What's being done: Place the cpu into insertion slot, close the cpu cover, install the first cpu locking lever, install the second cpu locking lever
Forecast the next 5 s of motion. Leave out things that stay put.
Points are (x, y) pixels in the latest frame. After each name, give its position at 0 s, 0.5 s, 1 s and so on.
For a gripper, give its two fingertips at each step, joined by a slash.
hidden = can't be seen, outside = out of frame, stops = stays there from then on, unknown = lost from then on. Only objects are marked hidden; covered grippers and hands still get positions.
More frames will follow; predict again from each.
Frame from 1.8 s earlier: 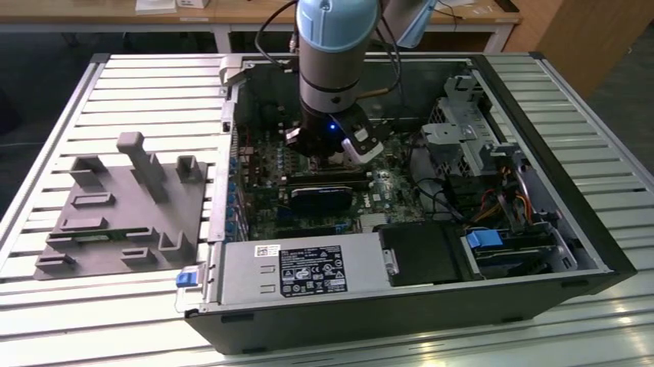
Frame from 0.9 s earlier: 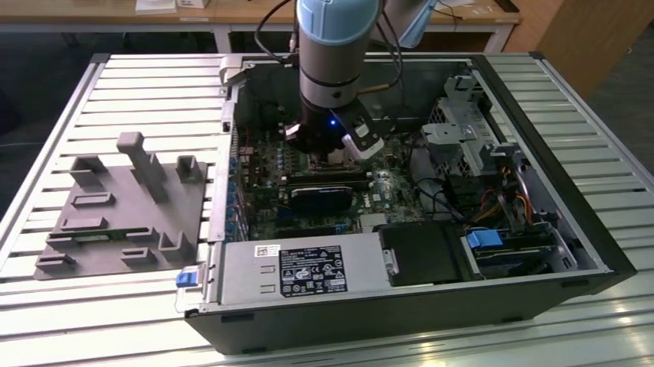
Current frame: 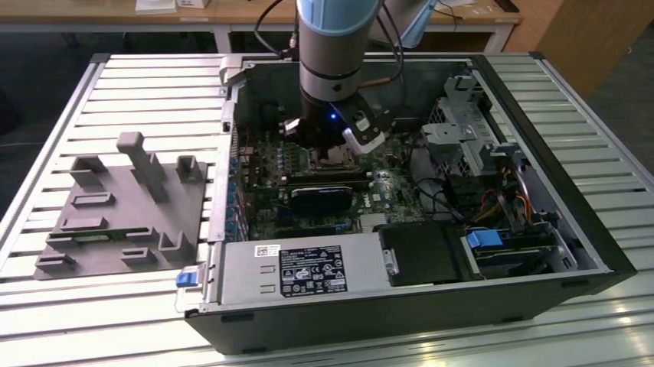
gripper: (324, 159)/(323, 159) (325, 158)/(324, 158) (330, 157)/(330, 158) (335, 157)/(335, 157) stops

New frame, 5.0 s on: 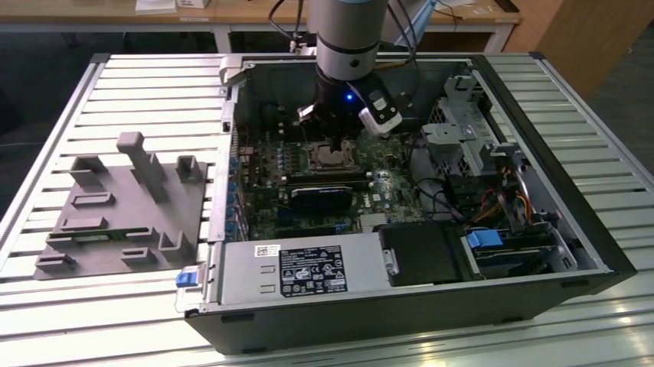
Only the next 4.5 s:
gripper: (336, 152)/(335, 152) (336, 152)/(335, 152) (336, 152)/(335, 152) (334, 152)/(334, 152) (329, 153)/(328, 153) (320, 153)/(320, 153) (310, 154)/(310, 154) (304, 154)/(303, 154) (301, 150)/(301, 151) (300, 145)/(300, 145)

